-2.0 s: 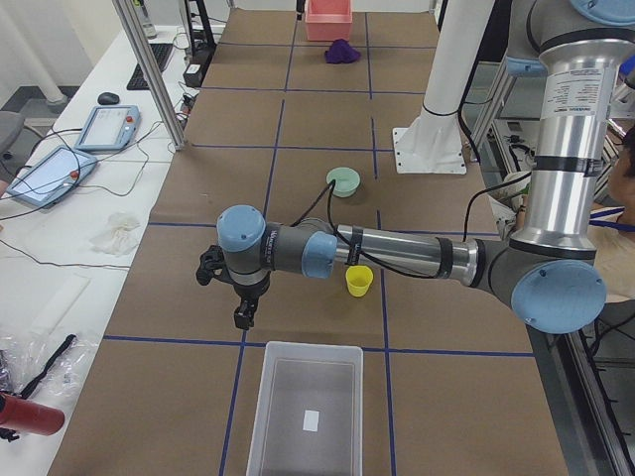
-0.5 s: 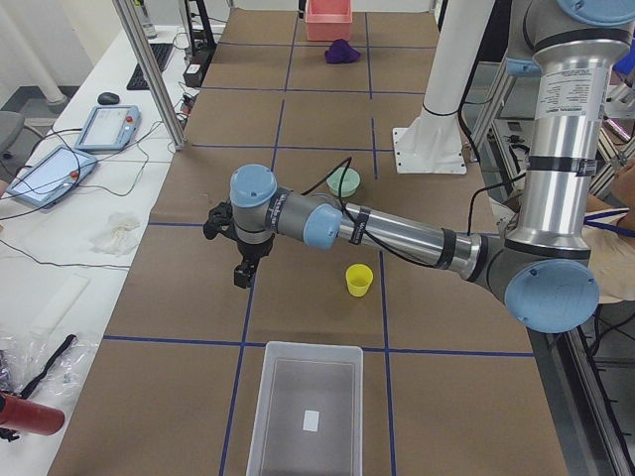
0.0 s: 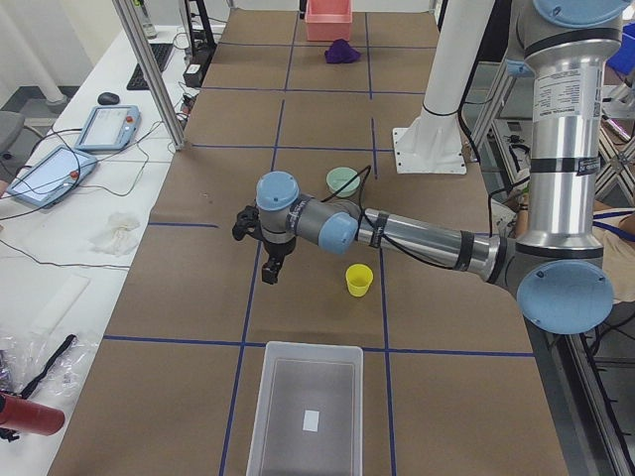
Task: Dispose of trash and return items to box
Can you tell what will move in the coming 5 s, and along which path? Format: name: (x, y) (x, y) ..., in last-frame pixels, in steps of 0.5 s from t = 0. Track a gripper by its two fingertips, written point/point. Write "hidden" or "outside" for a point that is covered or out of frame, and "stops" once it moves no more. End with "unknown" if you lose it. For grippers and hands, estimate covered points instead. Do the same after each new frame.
yellow cup: (359, 281) (359, 281) (359, 281) (359, 281) (359, 281) (359, 281) (359, 281) (353, 274) (346, 265) (326, 308) (303, 357)
robot's left gripper: (280, 282)/(293, 255) (327, 296)/(334, 267) (346, 298)/(349, 270) (352, 302)/(354, 274) (357, 306)/(359, 279) (360, 307)/(362, 280) (360, 301)/(361, 291) (355, 293)/(355, 292) (346, 273)/(346, 272) (305, 327)/(305, 326) (269, 395)/(270, 393)

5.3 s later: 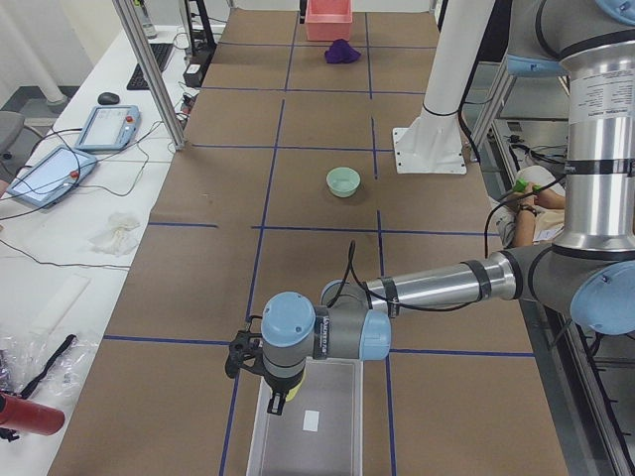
yellow cup: (291, 385) hidden hidden hidden hidden (311, 388) stops
robot's left gripper: (281, 398)/(281, 397) (301, 394)/(301, 393) (306, 396)/(306, 394) (308, 397)/(309, 396) (308, 405)/(311, 394) (287, 393)/(298, 359) (261, 320)/(271, 286) (269, 263)/(279, 233) (289, 229)/(297, 203) (316, 213)/(319, 190) (334, 200)/(331, 180)
robot's right gripper: (302, 25)/(303, 18) (302, 25)/(303, 19) (302, 26)/(303, 20) (302, 28)/(303, 21) (301, 29)/(303, 23) (304, 31)/(305, 25) (318, 41)/(321, 34) (335, 46)/(338, 37) (339, 51)/(341, 42) (340, 49)/(340, 48) (331, 34)/(331, 34)

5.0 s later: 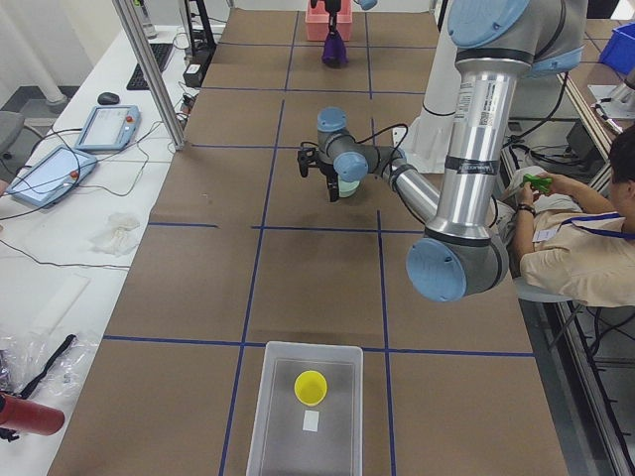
pale green bowl: (343, 181) (343, 181) (343, 181) (340, 179) (337, 176) (321, 177) (300, 181) (280, 185) (282, 262) (285, 342) (287, 401)
purple cloth: (334, 49) (327, 28) (321, 7) (323, 4) (328, 3) (331, 6) (333, 10) stops
robot's left gripper: (335, 200)/(331, 180) (343, 199)/(338, 181) (344, 201)/(341, 189) (344, 198)/(343, 194) (342, 193)/(342, 192) (319, 177)/(319, 176) (292, 169)/(293, 168) (271, 200)/(272, 199) (242, 276)/(243, 275) (254, 375)/(255, 374) (283, 435)/(283, 433)
robot's right gripper: (331, 34)/(331, 34) (325, 8)/(325, 8) outside outside outside outside outside (323, 2)/outside (311, 2)/outside (311, 8)/(313, 3) (313, 12)/(316, 7)

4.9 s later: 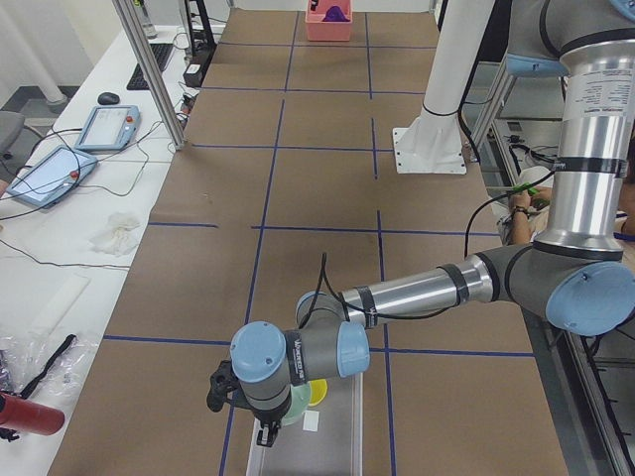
pale green bowl: (287, 401) hidden hidden hidden (312, 448) stops
robot's left gripper: (276, 424)/(277, 422) (296, 461)/(296, 459) (309, 472)/(309, 470) (309, 473)/(310, 466) (283, 465)/(291, 421) (252, 365)/(261, 324) (263, 294)/(272, 261) (287, 307)/(296, 275) (284, 311)/(293, 279) (279, 303)/(290, 272) (282, 307)/(297, 277)

